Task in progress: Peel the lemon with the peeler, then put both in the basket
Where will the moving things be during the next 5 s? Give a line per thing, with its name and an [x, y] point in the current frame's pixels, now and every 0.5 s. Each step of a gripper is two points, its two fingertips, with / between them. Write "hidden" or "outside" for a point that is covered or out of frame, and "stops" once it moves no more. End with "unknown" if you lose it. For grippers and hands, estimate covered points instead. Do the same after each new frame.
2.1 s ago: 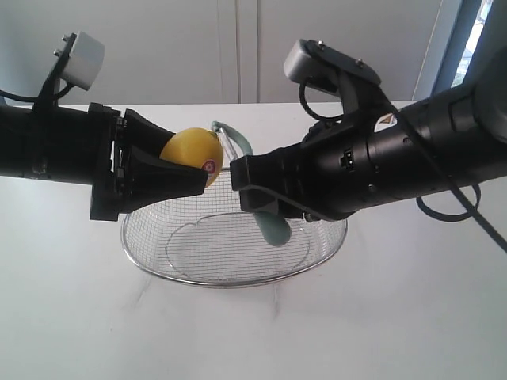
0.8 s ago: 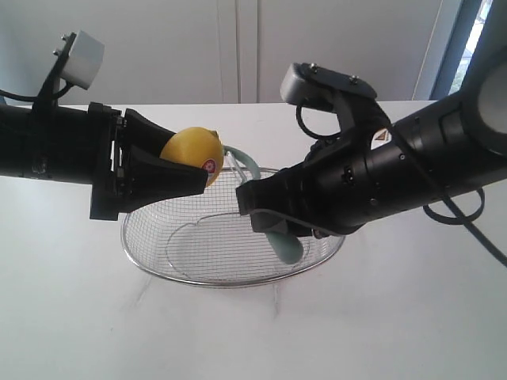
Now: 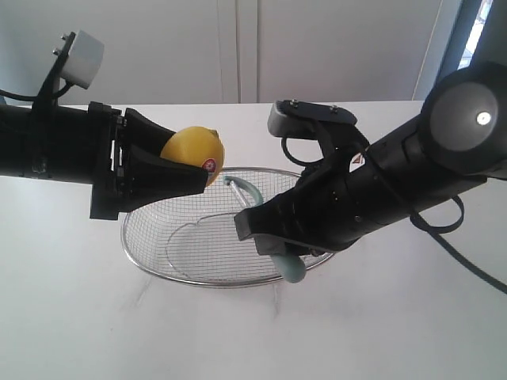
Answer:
teal peeler: [266, 229] [273, 235] [296, 193] [304, 163] [289, 162] [277, 181] [265, 207] [265, 206] [265, 205] [260, 221] [258, 228]
robot's right gripper: [257, 246]/[278, 243] [265, 253]/[286, 248] [296, 215]/[316, 210] [301, 170]/[320, 162] [289, 173]/[304, 163] [272, 204]/[284, 196] [268, 220]/[280, 213] [268, 218]/[279, 211] [268, 217]/[280, 210] [268, 239]/[286, 227] [267, 238]/[286, 227]

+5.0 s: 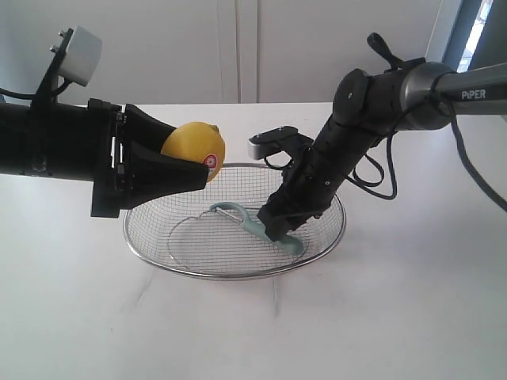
yellow lemon: [193, 152] [193, 152] [193, 152] [193, 152] [193, 152] [193, 152] [193, 152] [190, 154] [182, 158] [171, 154] [148, 139]
robot's left gripper: [196, 147]/[210, 176] [196, 147]/[210, 176] [196, 147]/[210, 176] [196, 147]/[210, 176] [197, 147]/[210, 176] [197, 147]/[210, 176] [197, 147]/[210, 176] [194, 148]/[209, 176] [183, 152]/[202, 179] [169, 145]/[191, 168] [135, 141]/[165, 156]
robot's right gripper: [267, 238]/[286, 227] [268, 219]/[285, 211] [278, 222]/[278, 222] [291, 199]/[292, 199] [362, 181]/[362, 181] [433, 178]/[433, 178] [438, 181]/[438, 181] [437, 178]/[437, 178] [435, 167]/[435, 167] stops

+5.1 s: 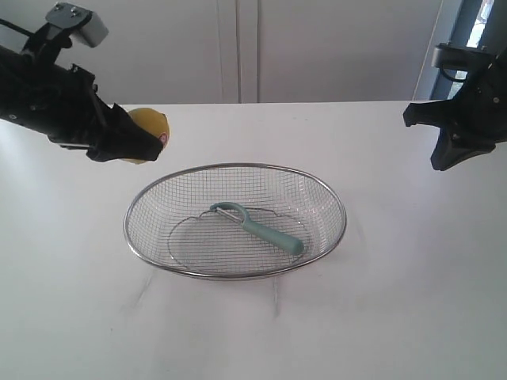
yellow lemon: [143, 136] [133, 127] [145, 141] [167, 177] [185, 199] [212, 211] [214, 228] [208, 231] stops
robot's left gripper: [131, 134]/[163, 148] [110, 120]/[146, 130] [136, 140]/[174, 157] [151, 171]/[186, 187] [182, 205]/[214, 225] [204, 200]/[219, 234] [208, 219]/[220, 253] [204, 222]/[214, 257] [202, 220]/[214, 259] [198, 205]/[210, 245] [194, 200]/[204, 222]

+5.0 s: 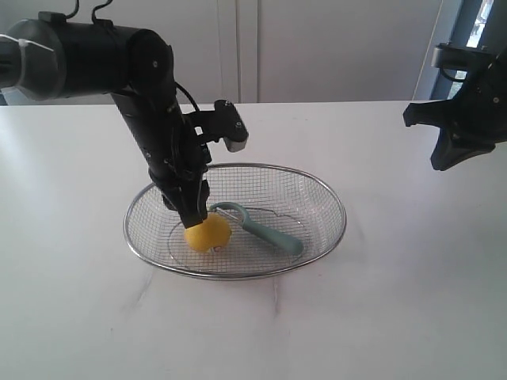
robot's left gripper: [194, 200]/[204, 222] [197, 198]/[198, 200] [172, 199]/[174, 201] [109, 202]/[111, 203] [70, 202]/[73, 203] [69, 202]/[72, 203] [58, 176]/[61, 176] [13, 134]/[18, 134] outside outside outside

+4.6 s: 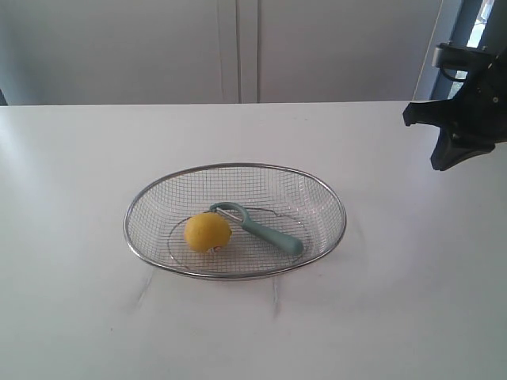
robot's right gripper: [435, 166]/[435, 166] [435, 166]/[435, 166] [435, 166]/[435, 166] [435, 166]/[435, 166] [435, 166]/[435, 166] [434, 157]/[434, 157] [434, 152]/[434, 152] [434, 152]/[434, 152] [434, 152]/[434, 152] [436, 146]/[436, 146] [457, 97]/[457, 97]

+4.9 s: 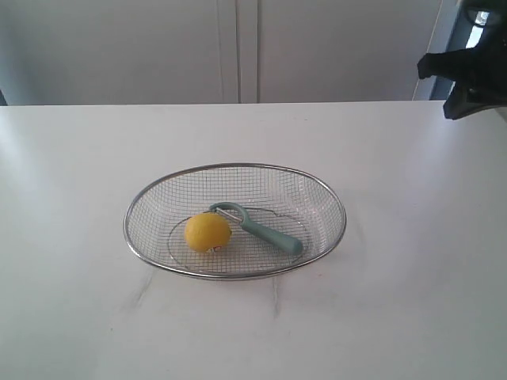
robot's right gripper: [449, 112]/[449, 112] [484, 50]/[484, 50] outside outside outside outside outside outside outside outside outside

